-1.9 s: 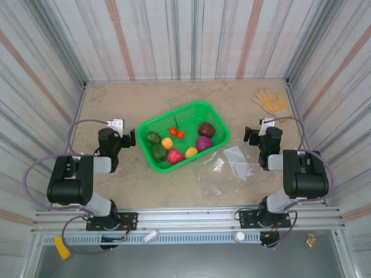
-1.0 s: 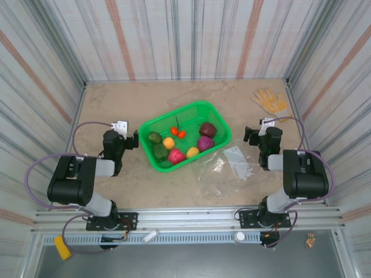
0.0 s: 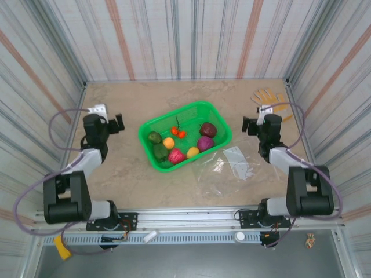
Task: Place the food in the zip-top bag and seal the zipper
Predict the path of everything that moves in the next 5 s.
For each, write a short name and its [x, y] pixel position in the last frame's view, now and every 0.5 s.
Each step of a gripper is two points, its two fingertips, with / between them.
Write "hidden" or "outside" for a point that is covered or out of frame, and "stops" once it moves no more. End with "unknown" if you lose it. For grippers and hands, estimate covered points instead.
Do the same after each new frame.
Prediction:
green plastic basket: [185, 136] [185, 136] [185, 136] [185, 136] [186, 130] [190, 120] [191, 118] stops
clear zip-top bag: [232, 167] [232, 167] [232, 167] [232, 167] [232, 167] [222, 170] [215, 171] [211, 171] [205, 171] [197, 170] [188, 167]
dark red apple: [208, 130] [208, 130] [208, 130] [208, 130] [209, 127] [215, 126] stops
green avocado: [155, 137] [155, 137] [155, 137] [155, 137] [155, 131] hidden [166, 110] stops
green bell pepper: [161, 152] [161, 152] [161, 152] [161, 152] hidden hidden [165, 123] stops
purple cabbage: [205, 144] [205, 144] [205, 144] [205, 144] [204, 141] [205, 136] stops
small orange fruit: [168, 143] [168, 143] [168, 143] [168, 143] [170, 138] hidden [177, 120] stops
cherry tomato pair on stem: [178, 131] [178, 131] [178, 131] [178, 131] [178, 129] [188, 117] [190, 115] stops
pinkish-red textured fruit: [176, 156] [176, 156] [176, 156] [176, 156] [176, 151] hidden [174, 132] stops
yellow lemon: [192, 153] [192, 153] [192, 153] [192, 153] [191, 148] [190, 139] [190, 137] stops
robot's left gripper: [101, 119]/[121, 116] [130, 123]/[148, 128] [115, 177]/[130, 177] [158, 180]/[168, 182] [171, 172]/[181, 173] [175, 142]/[186, 142] [197, 170]/[201, 172] [183, 172]/[183, 172] [171, 169]/[171, 169] [161, 164]/[161, 164] [156, 148]/[158, 148]
robot's right gripper: [245, 117]/[265, 117] [218, 101]/[241, 93] [239, 133]/[261, 134] [242, 142]/[263, 150] [253, 141]/[269, 154] [236, 146]/[246, 158] [230, 139]/[243, 151] [236, 149]/[251, 159] [231, 151]/[245, 160] [225, 153]/[228, 155] [209, 147]/[209, 147]

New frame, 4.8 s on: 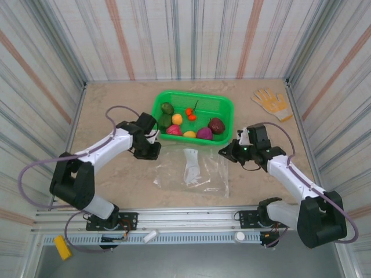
clear zip-top bag: [192, 170] [182, 162] [179, 156] [180, 153] [172, 150] [164, 148] [159, 149] [161, 149] [161, 151] [157, 147] [154, 141]
robot's left gripper: [156, 158]/[156, 158] [168, 148]/[175, 149] [174, 152]/[187, 153] [184, 149]/[193, 148] [189, 145]/[190, 145] [161, 142]/[161, 142] [162, 143]/[163, 143] [164, 143]/[164, 143] [165, 145]/[165, 145] [159, 146]/[161, 145] [157, 142]/[157, 142]
robot's right gripper: [219, 152]/[219, 153] [193, 137]/[193, 137] [181, 137]/[181, 137] [185, 133]/[185, 133] [187, 132]/[187, 132] [188, 126]/[196, 131] [179, 134]/[190, 135] [188, 133]/[198, 131] [176, 141]/[178, 140] [171, 135]/[171, 135] [168, 133]/[168, 133]

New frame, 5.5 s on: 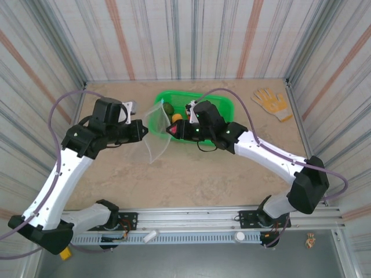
green plastic basket: [191, 117] [192, 118] [192, 118] [205, 126] [215, 130] [222, 131] stops
clear zip-top bag: [148, 136] [141, 136] [138, 137] [136, 137] [145, 140] [153, 142] [155, 142] [158, 140] [166, 133] [168, 128] [162, 126]
dark red apple: hidden [216, 127] hidden [233, 137] [239, 138] [245, 136] [241, 125] [232, 117] [200, 125] [178, 132] [170, 139]
green avocado: [167, 108] [167, 108] [167, 108] [179, 117] [187, 121] [192, 124] [192, 124] [192, 124] hidden hidden hidden
green bell pepper: [165, 122] [165, 122] [165, 122] [178, 130] [186, 136] [192, 138] stops
purple cabbage: hidden [204, 134] [204, 135] [218, 143] [229, 147] [237, 148] stops
small orange fruit: [177, 119] [177, 119] [177, 119] [190, 128] [198, 132] [204, 134] [204, 134] [204, 134] hidden hidden hidden
cherry tomato pair on stem: [191, 114] [191, 114] [191, 114] [203, 121] [211, 125] [216, 127] [217, 127] [217, 127] hidden hidden hidden
pinkish-red textured fruit: [174, 131] [174, 131] [174, 131] [187, 140] [197, 145] [203, 147] stops
yellow lemon: hidden [190, 136] [189, 136] [203, 144] [213, 149] [219, 151] stops
robot's left gripper: [147, 131]/[147, 131] [144, 132]/[144, 132] [142, 135]/[142, 135] [140, 135]/[141, 135] [148, 137]/[148, 137] [160, 138]/[160, 138] [161, 141]/[161, 141] [165, 136]/[165, 136] [170, 129]/[170, 129] [167, 117]/[167, 117] [162, 116]/[162, 116]
robot's right gripper: [168, 130]/[178, 132] [193, 119]/[195, 119] [213, 137]/[213, 137] [239, 143]/[239, 143] [248, 142]/[260, 145] [238, 133]/[256, 136] [237, 134]/[249, 136] [227, 115]/[240, 116] [180, 121]/[189, 120] [180, 135]/[194, 132] [179, 126]/[193, 123]

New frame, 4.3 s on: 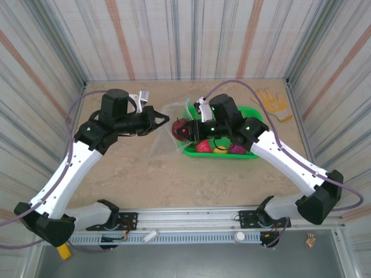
clear zip-top bag: [170, 129] [164, 127] [159, 124] [155, 123] [155, 123] [156, 123] [158, 121] [160, 119] [163, 118] [164, 123] [163, 128]
dark red apple: [181, 130] [173, 137] [164, 143] [158, 149] [158, 149] [158, 149] [159, 148] [162, 146] [163, 145] [157, 154] [158, 159]
green avocado: hidden hidden hidden [193, 124] [194, 124] [196, 124] [190, 115] [176, 98] [167, 99] [166, 118] [165, 139]
robot's left gripper: [168, 119]/[168, 119] [165, 116]/[165, 116] [151, 117]/[152, 117] [149, 117]/[149, 117] [150, 118]/[150, 118] [151, 118]/[151, 118] [152, 118]/[152, 118] [154, 112]/[154, 112] [154, 109]/[154, 109] [158, 110]/[158, 110] [156, 111]/[156, 111]
robot's right gripper: [179, 132]/[189, 131] [178, 132]/[193, 128] [191, 111]/[204, 111] [191, 120]/[203, 122] [186, 119]/[199, 119] [188, 121]/[199, 122] [203, 107]/[213, 109] [183, 80]/[192, 80] [159, 98]/[169, 96] [159, 105]/[173, 102] [157, 107]/[174, 103]

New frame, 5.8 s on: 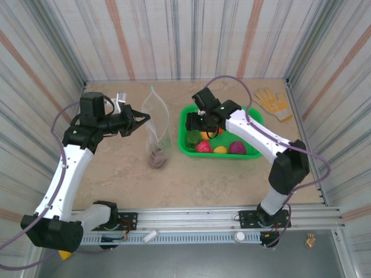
dark red apple: [157, 160] [157, 160] [156, 160] [156, 160] [156, 160] [157, 160] [157, 159] [155, 160] [155, 160] [149, 159] [148, 160]
green bell pepper: [192, 138] [191, 140] [190, 138] [197, 124] [198, 107] [168, 101] [165, 115] [163, 136] [159, 147] [154, 147] [155, 147]
robot's left gripper: [149, 117]/[149, 117] [149, 119]/[149, 119] [151, 122]/[151, 122] [153, 122]/[153, 122] [158, 124]/[158, 124] [158, 118]/[159, 118] [156, 120]/[156, 120] [155, 117]/[155, 117] [153, 117]/[153, 117] [144, 118]/[145, 117] [153, 117]/[154, 117]
robot's right gripper: [187, 126]/[202, 127] [183, 137]/[198, 139] [185, 138]/[195, 139] [192, 119]/[204, 121] [196, 103]/[207, 104] [163, 100]/[173, 98] [158, 113]/[169, 111] [159, 121]/[178, 117] [158, 118]/[177, 113] [187, 104]/[205, 102] [219, 136]/[240, 137]

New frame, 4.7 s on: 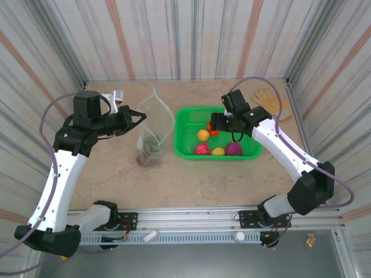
clear zip-top bag: [154, 130] [159, 132] [162, 134] [161, 134] [161, 134] [161, 134] [161, 135] [161, 136] [160, 136] stops
dark red apple: [145, 159] [150, 162] [154, 163] [154, 163] [154, 163] [154, 163] [154, 163] [155, 163] [155, 163] [153, 162] [151, 160]
green avocado: [151, 153] [156, 155] stops
green bell pepper: [152, 146] [157, 148] [160, 149] [160, 149] [160, 149] [160, 149] [160, 149] [162, 148] [163, 149] [162, 148] [161, 146]
purple cabbage: [233, 149] [233, 149] [233, 149] [236, 147] [213, 119] [174, 117] [166, 122] [166, 123] [153, 144] [150, 146] [150, 145]
robot's left gripper: [145, 117]/[145, 117] [154, 116]/[154, 116] [154, 122]/[154, 122] [153, 122]/[153, 122] [154, 122]/[154, 122] [154, 123]/[154, 123] [152, 122]/[152, 122] [152, 119]/[152, 119] [152, 119]/[153, 118] [152, 119]/[152, 119] [150, 127]/[150, 127]
robot's right gripper: [211, 123]/[229, 124] [223, 141]/[243, 143] [226, 145]/[240, 148] [230, 140]/[243, 142] [212, 111]/[227, 111] [161, 107]/[174, 103] [156, 120]/[169, 115] [156, 117]/[172, 113] [155, 117]/[173, 112] [165, 103]/[182, 99] [202, 123]/[217, 122]

